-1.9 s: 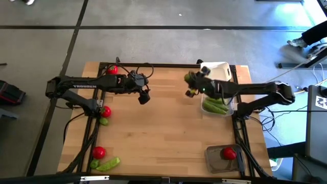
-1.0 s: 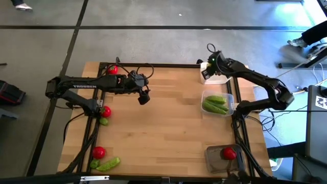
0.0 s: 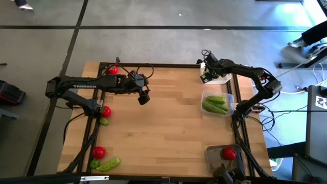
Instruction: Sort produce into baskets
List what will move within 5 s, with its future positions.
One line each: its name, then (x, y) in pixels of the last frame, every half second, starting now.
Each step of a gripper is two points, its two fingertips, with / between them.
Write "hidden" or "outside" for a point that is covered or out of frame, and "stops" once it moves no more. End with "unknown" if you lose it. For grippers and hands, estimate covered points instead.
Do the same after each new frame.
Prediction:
robot's left gripper: (146, 82)/(150, 90) (146, 82)/(150, 90) (145, 83)/(149, 91) (134, 73)/(140, 80) (126, 64)/(133, 70) (126, 66)/(132, 72) (128, 61)/(134, 67) (121, 58)/(131, 66) (117, 61)/(128, 67) (112, 64)/(122, 70) (111, 64)/(121, 71)
robot's right gripper: (209, 77)/(214, 75) (208, 77)/(216, 73) (206, 72)/(213, 68) (193, 87)/(199, 80) (191, 96)/(195, 88) stops

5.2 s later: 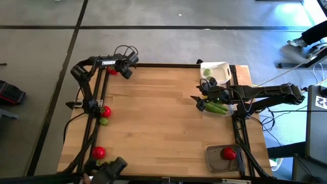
red tomato: (112, 71) (112, 74) (112, 74) (116, 72) (126, 72) (131, 71) (133, 71) (131, 72) (134, 73) (142, 71) (153, 82)
robot's left gripper: (112, 65)/(121, 72) (112, 68)/(121, 75) (110, 70)/(118, 78) (110, 72)/(117, 81) (111, 71)/(119, 79) (121, 70)/(129, 79) (128, 68)/(136, 75) (128, 69)/(136, 76) (130, 72)/(136, 77) (138, 68)/(144, 74) (155, 80)/(158, 88)
robot's right gripper: (191, 96)/(196, 87) (191, 96)/(196, 87) (191, 96)/(196, 87) (190, 97)/(195, 89) (190, 97)/(195, 89) (190, 97)/(195, 88) (190, 97)/(195, 88) (190, 97)/(195, 88) (190, 97)/(195, 89) (190, 98)/(194, 89) (183, 101)/(188, 89)

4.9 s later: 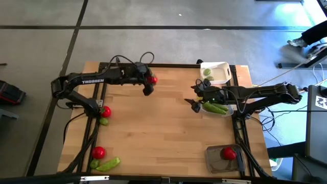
red tomato: (152, 80) (160, 94) (165, 99) (166, 101) (166, 100) (166, 100) (166, 101) (172, 105) (191, 130) (208, 146) (218, 152)
robot's left gripper: (151, 76)/(155, 84) (162, 91)/(163, 100) (167, 96)/(167, 105) (168, 99)/(168, 108) (168, 97)/(169, 107) (168, 95)/(169, 106) (162, 96)/(162, 108) (153, 96)/(153, 108) (153, 100)/(152, 112) (153, 105)/(151, 117) (152, 113)/(148, 125)
robot's right gripper: (185, 99)/(191, 88) (174, 106)/(176, 92) (169, 108)/(171, 94) (165, 108)/(166, 95) (165, 105)/(166, 99) (165, 105)/(166, 98) (165, 106)/(167, 99) (171, 110)/(173, 102) (190, 133)/(191, 125) (208, 151)/(211, 144) (217, 157)/(221, 152)

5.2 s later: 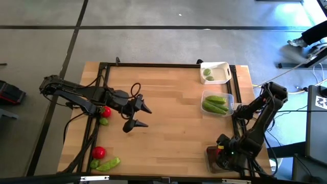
red tomato: (220, 152) (219, 151) (219, 150) (217, 152) (214, 156) stops
robot's left gripper: (151, 114)/(148, 126) (151, 114)/(148, 126) (151, 114)/(148, 126) (150, 113)/(147, 125) (142, 110)/(141, 122) (124, 104)/(128, 115) (113, 101)/(119, 112) (108, 103)/(113, 114) (105, 107)/(110, 117) (106, 107)/(110, 117) (103, 107)/(107, 117)
robot's right gripper: (218, 156)/(222, 151) (218, 153)/(222, 148) (219, 152)/(224, 146) (220, 154)/(227, 148) (216, 153)/(222, 146) (201, 137)/(206, 127) (197, 131)/(202, 121) (195, 133)/(200, 122) stops

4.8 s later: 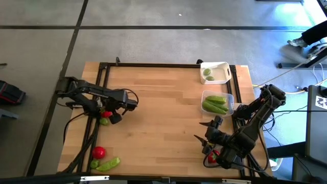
red tomato: (106, 112) (106, 112) (106, 112) (109, 110) (126, 108) (144, 108) (158, 109) (165, 111) (171, 115) (172, 117) (172, 118)
robot's left gripper: (104, 107)/(109, 117) (103, 107)/(106, 117) (104, 108)/(106, 117) (108, 106)/(110, 114) (124, 104)/(126, 113) (142, 104)/(144, 112) (158, 105)/(159, 114) (164, 107)/(164, 116) (170, 111)/(170, 119) (170, 115)/(169, 123) (170, 114)/(169, 123)
robot's right gripper: (195, 135)/(199, 124) (195, 135)/(199, 124) (195, 135)/(199, 124) (195, 135)/(199, 124) (192, 131)/(198, 120) (184, 127)/(191, 115) (179, 127)/(185, 114) (172, 123)/(177, 111) (169, 125)/(172, 113) (168, 119)/(172, 108) (168, 120)/(172, 110)

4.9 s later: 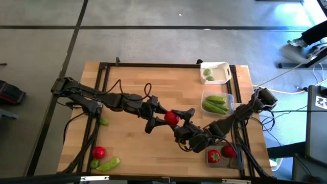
red tomato: (172, 118) (171, 119) (171, 119) (171, 120) (176, 127) (188, 140) (203, 148) (216, 154) (224, 159) (225, 159) (226, 159)
robot's left gripper: (170, 115)/(169, 123) (170, 114)/(169, 124) (170, 115)/(169, 124) (169, 112)/(167, 125) (162, 110)/(160, 123) (159, 113)/(157, 126) stops
robot's right gripper: (168, 121)/(172, 110) (168, 120)/(171, 112) (168, 121)/(171, 112) (167, 121)/(171, 112) (170, 128)/(173, 119) (183, 143)/(185, 131) (200, 154)/(203, 144) (213, 162)/(218, 154) (225, 167)/(232, 160) (229, 167)/(236, 160) (229, 167)/(238, 159)

